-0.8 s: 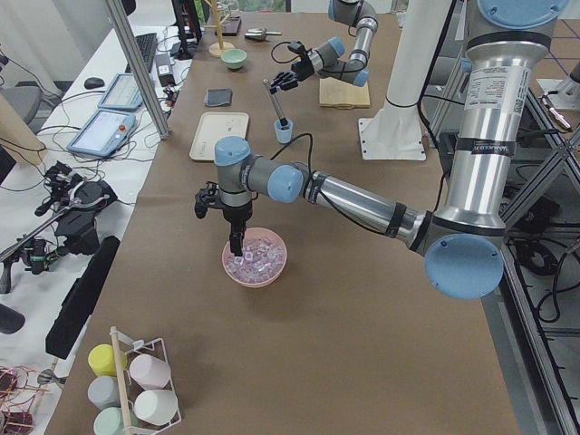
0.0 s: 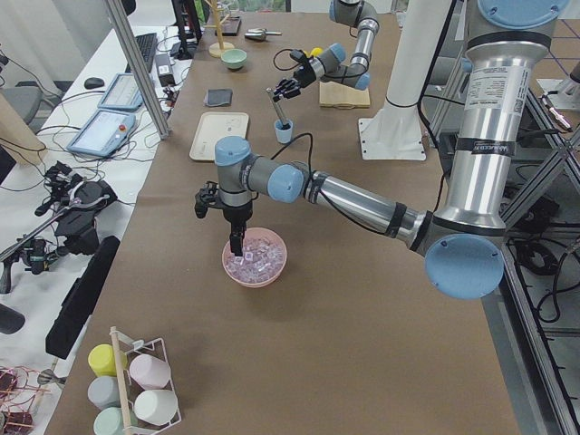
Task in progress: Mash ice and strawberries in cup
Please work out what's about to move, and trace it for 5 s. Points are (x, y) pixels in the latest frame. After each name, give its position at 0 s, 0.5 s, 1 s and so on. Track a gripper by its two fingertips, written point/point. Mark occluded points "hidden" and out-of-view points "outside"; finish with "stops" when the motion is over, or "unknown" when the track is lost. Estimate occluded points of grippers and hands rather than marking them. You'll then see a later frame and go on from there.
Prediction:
metal muddler with black tip: (278, 111) (278, 108) (278, 104) (279, 103) (280, 109) (279, 107) (273, 91) (267, 75) (267, 65) (275, 64) (277, 68)
robot's left gripper: (239, 255)/(243, 232) (239, 255)/(242, 232) (238, 255)/(242, 232) (238, 255)/(242, 232) (239, 256)/(243, 232) (239, 256)/(243, 233) (239, 255)/(243, 232) (239, 252)/(243, 228) (238, 246)/(242, 223) stops
robot's right gripper: (271, 100)/(268, 98) (271, 100)/(269, 98) (271, 89)/(268, 87) (271, 97)/(268, 94) (273, 101)/(270, 99) (272, 100)/(269, 98) (263, 82)/(260, 79) (250, 70)/(248, 67) (253, 62)/(253, 59) (263, 67)/(264, 64) (266, 73)/(266, 70)

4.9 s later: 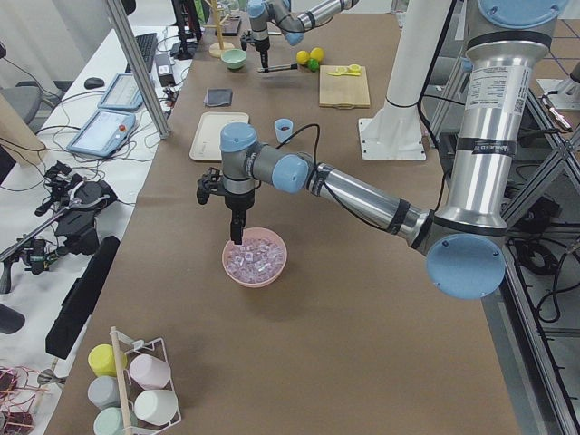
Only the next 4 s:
robot's left gripper: (238, 244)/(243, 221) (238, 243)/(243, 220) (237, 242)/(242, 219) (231, 246)/(235, 223) (215, 264)/(221, 238) (199, 300)/(205, 268) (199, 317)/(203, 283) (201, 319)/(205, 285) (217, 321)/(221, 287)
robot's right gripper: (266, 72)/(266, 69) (264, 73)/(264, 70) (261, 67)/(261, 60) (260, 40)/(261, 32) (272, 17)/(272, 9) (277, 9)/(276, 1) stops

